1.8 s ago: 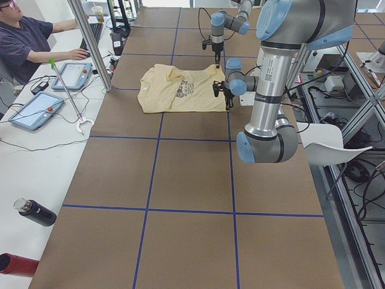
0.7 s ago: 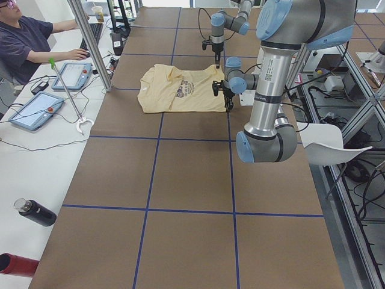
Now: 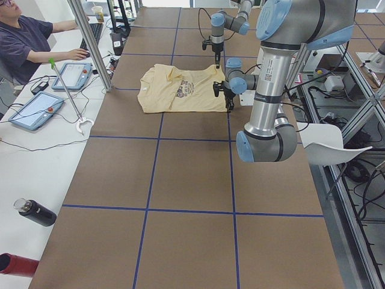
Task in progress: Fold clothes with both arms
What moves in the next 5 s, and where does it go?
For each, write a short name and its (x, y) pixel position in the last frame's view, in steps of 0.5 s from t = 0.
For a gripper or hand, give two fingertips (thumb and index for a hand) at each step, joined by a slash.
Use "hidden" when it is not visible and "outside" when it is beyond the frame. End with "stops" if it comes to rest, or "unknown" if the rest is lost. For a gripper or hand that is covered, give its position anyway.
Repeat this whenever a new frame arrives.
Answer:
yellow printed T-shirt: (182, 89) (182, 89) (182, 89) (182, 89) (185, 89) (189, 89) (193, 90) (188, 91) (178, 91) (177, 92) (175, 92)
hand on the left: (84, 52)/(90, 54) (84, 52)/(90, 54) (84, 52)/(90, 54) (58, 43)/(62, 45) (47, 39)/(50, 43) (48, 40)/(51, 44) stops
hand on the right: (81, 26)/(86, 23) (81, 26)/(86, 23) (81, 26)/(86, 23) (77, 28)/(81, 26) (69, 34)/(71, 35) (59, 43)/(60, 46) (50, 52)/(48, 57) (47, 56)/(43, 62) stops
robot's left gripper: (228, 113)/(227, 108) (228, 113)/(227, 109) (228, 112)/(228, 110) (228, 107)/(228, 107) (231, 103)/(231, 103) (242, 103)/(242, 103) (242, 100)/(242, 100) (215, 93)/(215, 93) (188, 89)/(188, 89) (170, 98)/(170, 98) (161, 104)/(161, 104)
robot's right gripper: (218, 68)/(218, 68) (218, 68)/(218, 68) (217, 68)/(218, 68) (217, 68)/(217, 67) (220, 66)/(220, 66) (233, 66)/(233, 66) (231, 64)/(231, 64) (207, 56)/(207, 56) (182, 50)/(183, 50) (167, 55)/(167, 55) (160, 61)/(160, 61)

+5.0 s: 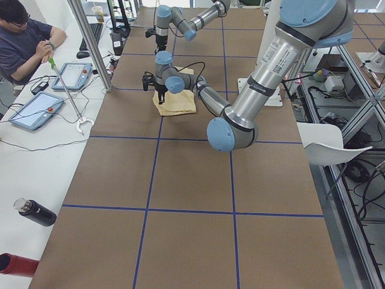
robot's left gripper: (161, 104)/(161, 104) (158, 105)/(158, 105) (160, 108)/(160, 108) (161, 109)/(160, 106) (162, 106)/(161, 94) (167, 101)/(166, 89) (169, 99)/(169, 86) stops
robot's right gripper: (160, 61)/(160, 61) (160, 67)/(160, 67) (163, 70)/(163, 69) (163, 70)/(163, 69) (162, 69)/(165, 64) (172, 70)/(176, 65) (182, 68)/(186, 64) (186, 72)/(190, 67) (189, 75)/(193, 69) (190, 75)/(192, 72) (192, 73)/(192, 73)

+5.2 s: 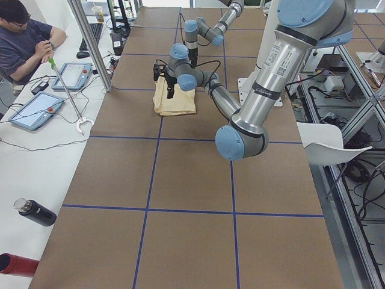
yellow printed T-shirt: (175, 92) (187, 92) (195, 93) (198, 92) (202, 92) (204, 92) (204, 92) (204, 92) (203, 92) (201, 92) (194, 93)
robot's left gripper: (168, 98)/(169, 85) (169, 98)/(169, 85) (169, 101)/(169, 88) (173, 102)/(173, 90) (181, 111)/(181, 98) (193, 118)/(193, 107) (195, 118)/(194, 110) (194, 114)/(194, 113) (190, 110)/(190, 110) (178, 100)/(178, 100) (169, 90)/(169, 90)
robot's right gripper: (193, 73)/(193, 73) (211, 78)/(211, 78) (233, 85)/(233, 85) (231, 87)/(234, 83) (206, 77)/(211, 72) (199, 73)/(204, 69) stops

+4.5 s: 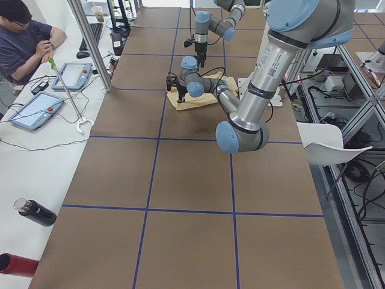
yellow printed T-shirt: (202, 92) (195, 93) (188, 94) (183, 95) (180, 96) stops
robot's left gripper: (179, 102)/(179, 101) (170, 91)/(170, 90) (157, 92)/(157, 92) (146, 104)/(146, 103) (145, 107)/(145, 99) (161, 100)/(161, 87) (165, 99)/(164, 85) stops
robot's right gripper: (197, 72)/(202, 68) (197, 72)/(202, 67) (196, 71)/(201, 67) (196, 71)/(201, 67) (195, 73)/(200, 68) (197, 78)/(202, 73) (197, 86)/(203, 80) (197, 86)/(204, 81) (197, 86)/(205, 81) (199, 87)/(208, 83) (199, 87)/(209, 83)

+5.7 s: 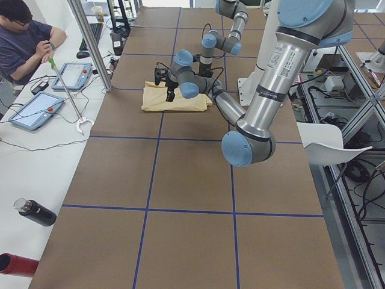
robot's left gripper: (167, 101)/(167, 87) (167, 102)/(167, 88) (168, 102)/(167, 89) (179, 105)/(177, 92) (198, 105)/(195, 94) (203, 110)/(199, 100) (205, 111)/(202, 102) (207, 111)/(204, 104) (207, 110)/(206, 105) (207, 106)/(207, 106) (217, 99)/(217, 99)
robot's right gripper: (199, 87)/(206, 85) (202, 87)/(202, 87) (202, 86)/(203, 85) (202, 83)/(203, 83) (202, 83)/(202, 83) (202, 83)/(202, 83) (202, 83)/(202, 83) (202, 83)/(202, 83) (202, 83)/(202, 83) (201, 82)/(202, 82) (205, 78)/(205, 78)

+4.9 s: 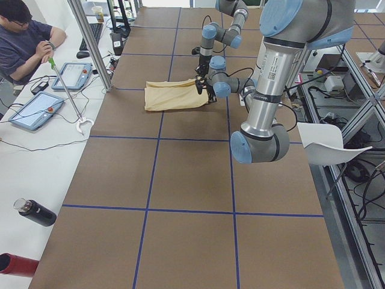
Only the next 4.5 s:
yellow printed T-shirt: (177, 95) (182, 96) (186, 96) (188, 97) (183, 98) (179, 99) (176, 100) (174, 101) stops
robot's left gripper: (212, 101)/(212, 101) (227, 97)/(227, 97) (228, 96)/(228, 95) (211, 92)/(210, 91) (193, 91)/(193, 91) (176, 97)/(176, 97) (164, 104)/(164, 104) (162, 112)/(162, 112) (161, 112)/(161, 112) (152, 112)/(151, 103)
robot's right gripper: (203, 79)/(204, 79) (214, 80)/(214, 80) (213, 79)/(213, 78) (198, 72)/(198, 72) (184, 74)/(184, 74) (169, 79)/(169, 79) (163, 86)/(163, 85) (162, 86)/(162, 86) (161, 86)/(162, 86) (153, 80)/(158, 79)

